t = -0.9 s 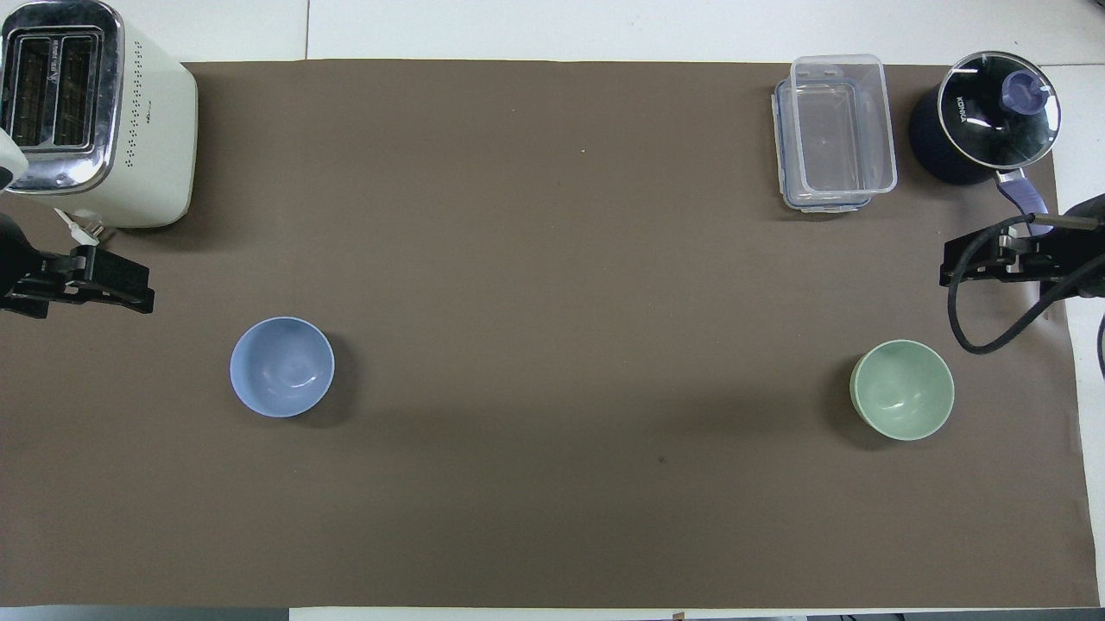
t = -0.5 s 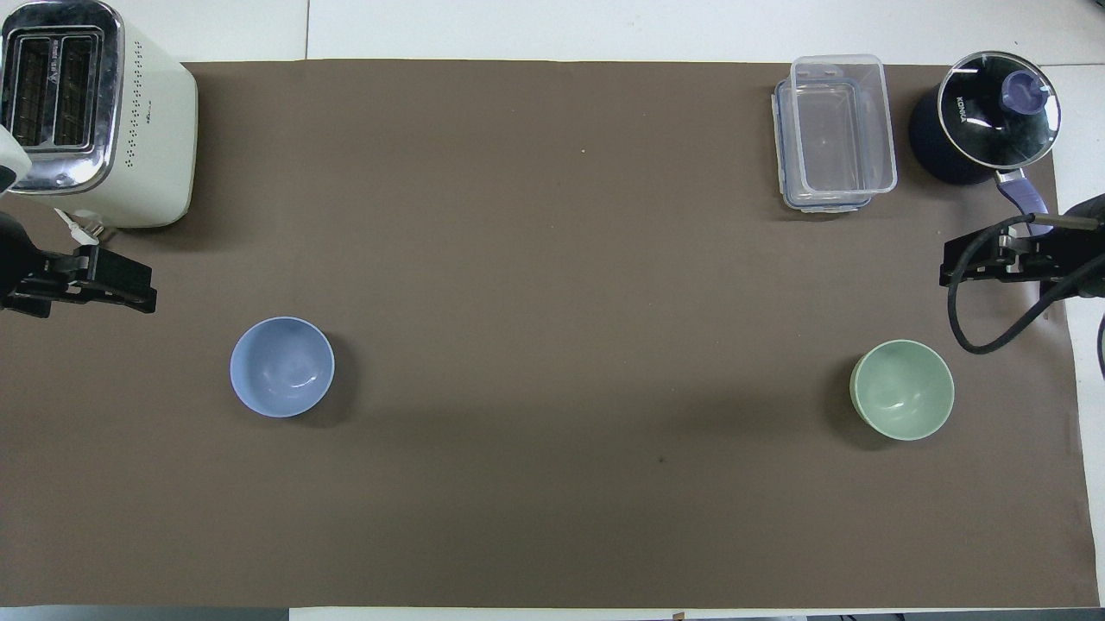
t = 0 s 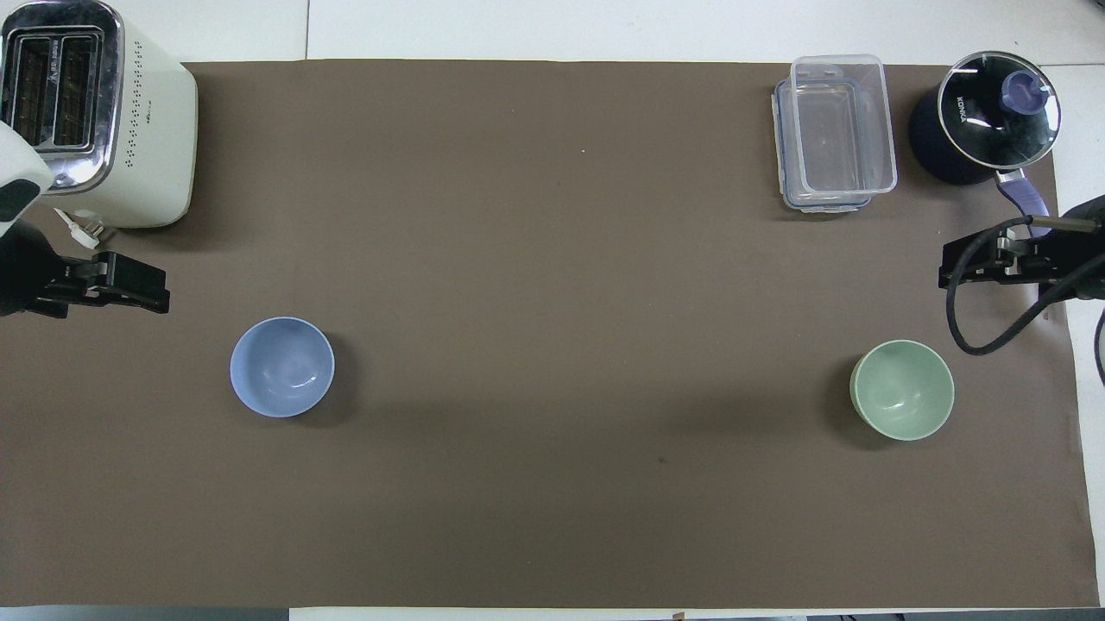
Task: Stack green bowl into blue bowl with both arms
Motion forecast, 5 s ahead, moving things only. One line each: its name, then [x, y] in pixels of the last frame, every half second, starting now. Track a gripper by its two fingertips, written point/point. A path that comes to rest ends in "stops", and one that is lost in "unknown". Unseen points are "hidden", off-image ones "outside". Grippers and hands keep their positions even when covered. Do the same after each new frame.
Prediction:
blue bowl: [281, 366] [281, 366] [281, 366] [283, 365] [290, 364] [384, 358] [527, 359] [546, 373] stops
green bowl: [901, 390] [901, 390] [901, 390] [901, 390] [901, 390] [901, 390] [901, 387] [909, 371] [838, 342] [735, 342] [600, 350]
robot's left gripper: [158, 299]/[62, 305] [218, 347]/[142, 350] [264, 365]/[201, 363] [270, 374]/[221, 371] [250, 370]/[247, 370] [349, 320]/[346, 321] [500, 373]/[497, 373] [503, 377]/[500, 378] [508, 370]/[488, 374] [374, 283]/[304, 309] [151, 312]/[64, 323]
robot's right gripper: [1041, 292]/[946, 278] [1048, 315]/[963, 308] [1003, 350]/[930, 344] [987, 370]/[923, 367] [970, 383]/[912, 383] [960, 380]/[906, 387] [945, 381]/[920, 384] [951, 364]/[949, 365] [886, 338]/[883, 338] [789, 335]/[786, 335] [638, 340]/[635, 341]

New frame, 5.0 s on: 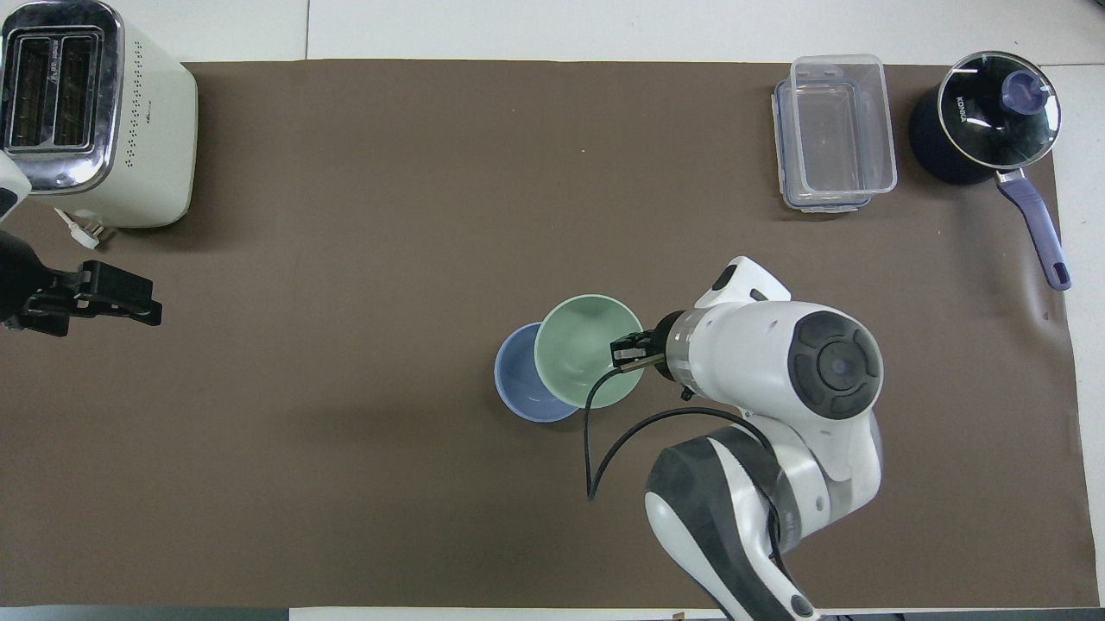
green bowl: [591, 350] [549, 368] stops
robot's left gripper: [145, 313]/[55, 324] [149, 312]/[55, 318] [156, 294]/[63, 300] stops
robot's right gripper: [631, 342]/[628, 343] [594, 356]/[592, 357] [590, 360]/[587, 361] [620, 351]/[570, 363] [740, 349]/[672, 354] [862, 323]/[789, 317] [962, 284]/[878, 273] [1013, 267]/[917, 256] [1019, 271]/[924, 259] [1019, 271]/[924, 259] [1010, 270]/[916, 258]

